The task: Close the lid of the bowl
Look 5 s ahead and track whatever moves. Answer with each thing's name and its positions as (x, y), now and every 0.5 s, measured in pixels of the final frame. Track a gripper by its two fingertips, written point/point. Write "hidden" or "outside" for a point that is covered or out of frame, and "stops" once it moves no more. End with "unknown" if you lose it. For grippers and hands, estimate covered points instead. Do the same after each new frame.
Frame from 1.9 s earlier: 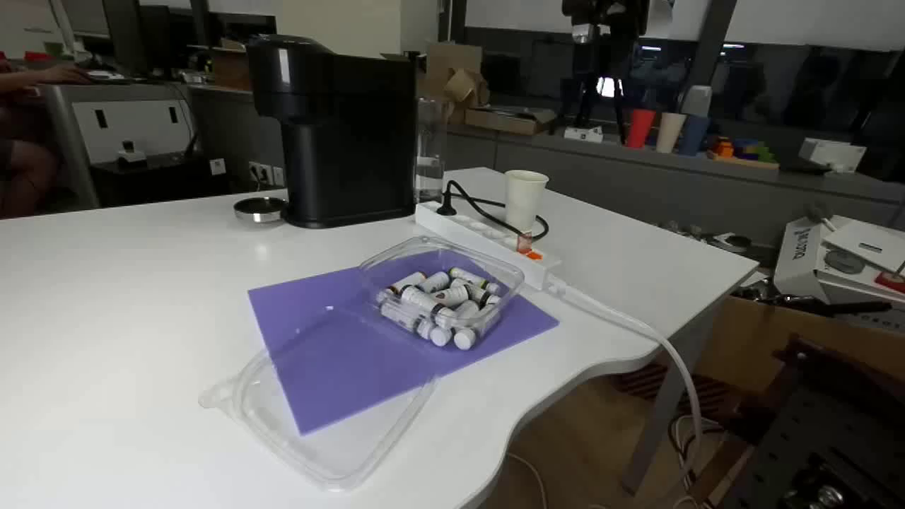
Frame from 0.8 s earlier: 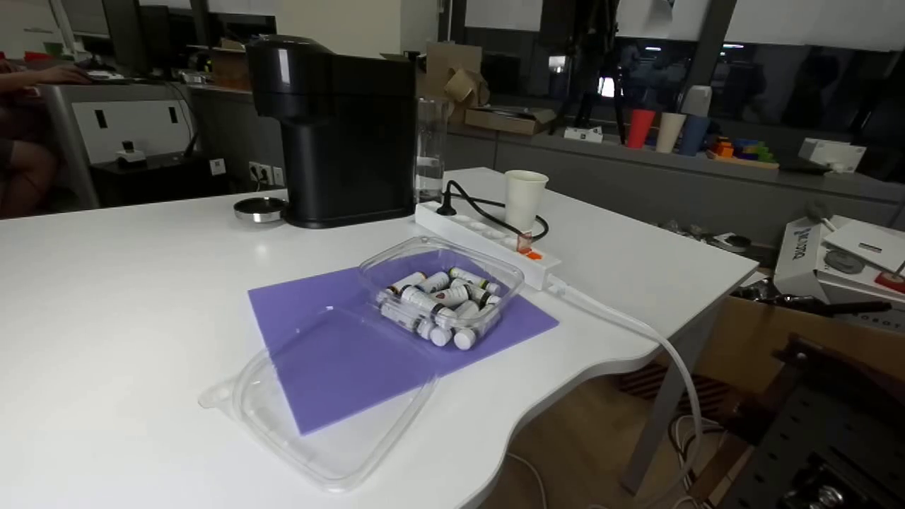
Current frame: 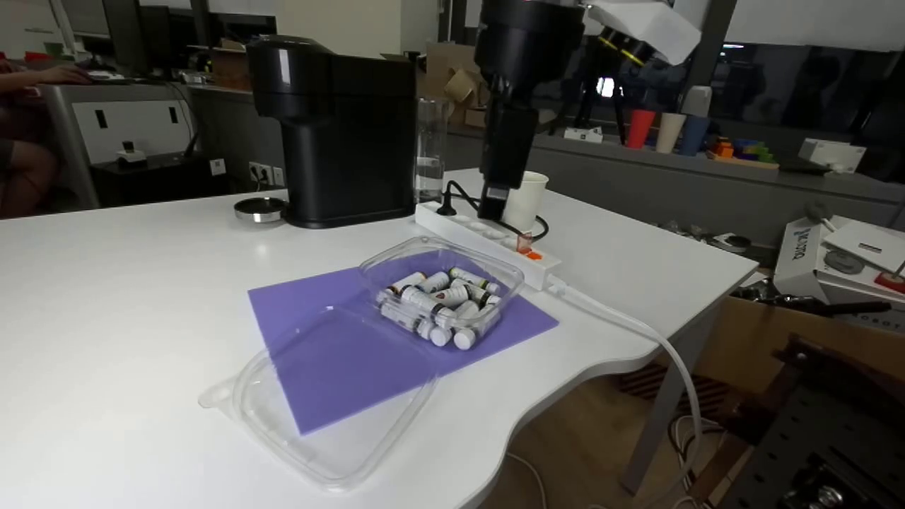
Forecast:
gripper: (487, 171)/(490, 213) (471, 180)/(476, 222) (468, 270)/(505, 319) (440, 309)/(507, 355) (412, 306)/(482, 353) (400, 293)/(471, 338) (407, 324)/(480, 369) (401, 323)/(473, 369) (380, 316)/(445, 360) (372, 356)/(440, 399) (354, 362)/(426, 407)

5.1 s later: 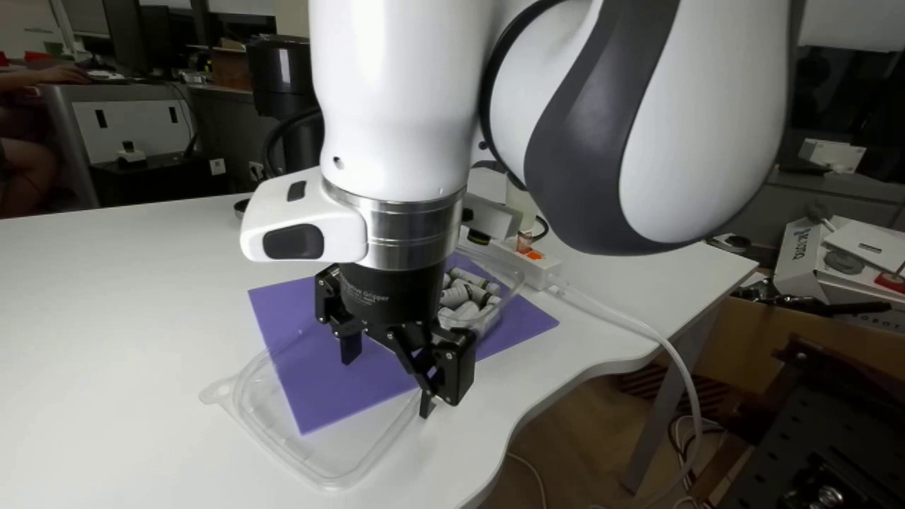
clear plastic hinged lid: (334, 393) (333, 393) (333, 392) (332, 392) (308, 355) (288, 307) (283, 327) (295, 345) stops
gripper: (352, 360)/(424, 405) (360, 353)/(436, 403) (377, 350)/(450, 400) (369, 353)/(441, 402) (321, 313)/(387, 366) (307, 272)/(364, 330) (315, 264)/(361, 328) (329, 280)/(369, 351) (355, 312)/(395, 383) (302, 269)/(349, 333) (317, 304)/(365, 368)

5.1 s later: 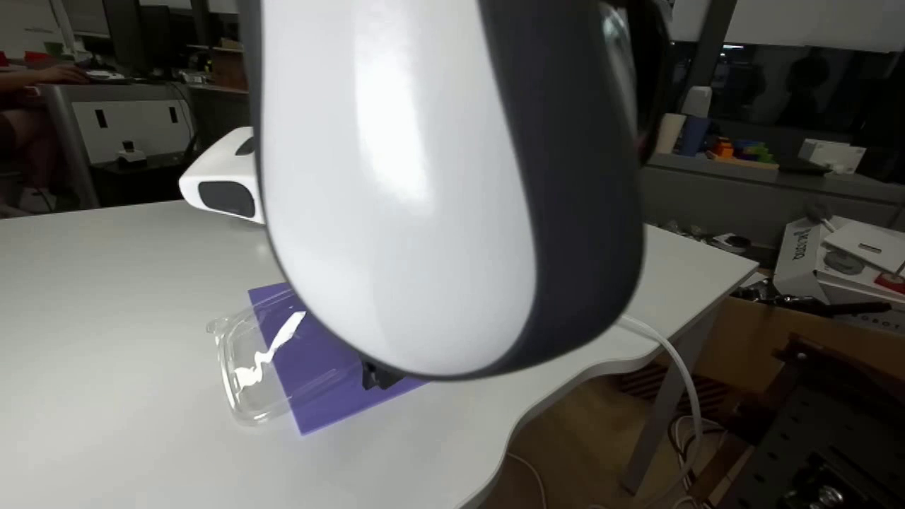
clear plastic hinged lid: (296, 346) (294, 340) (291, 332) hidden hidden (288, 246) (301, 226) hidden hidden (424, 209) (431, 224)
gripper: (323, 313)/(371, 377) (309, 310)/(357, 370) (293, 302)/(343, 361) (290, 299)/(337, 356) (249, 263)/(295, 322) (245, 211)/(279, 277) (266, 179)/(288, 248) (299, 163)/(307, 236) (364, 151)/(356, 221) (442, 164)/(425, 224) (483, 166)/(458, 213)

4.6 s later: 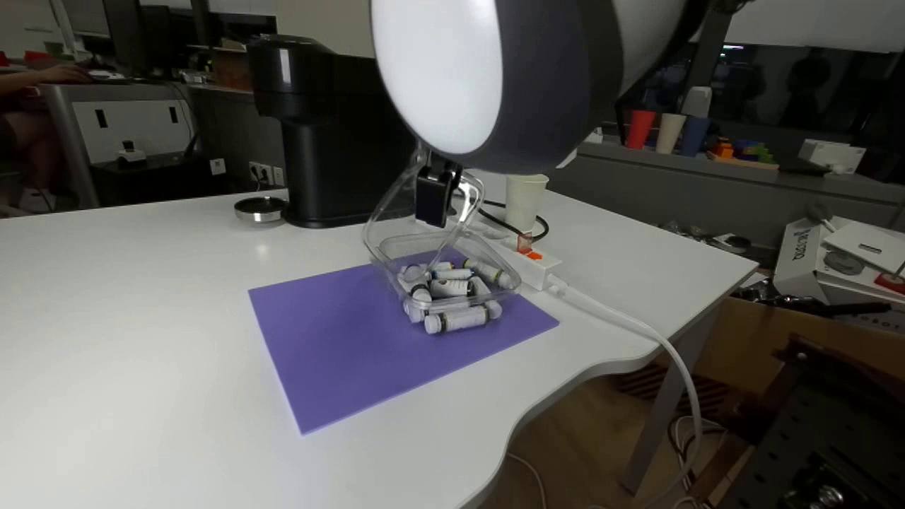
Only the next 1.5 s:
clear plastic hinged lid: (424, 209) (432, 228) (440, 246) (445, 259)
gripper: (453, 163)/(434, 220) (485, 170)/(460, 215) (467, 172)/(444, 205) (491, 169)/(479, 195)

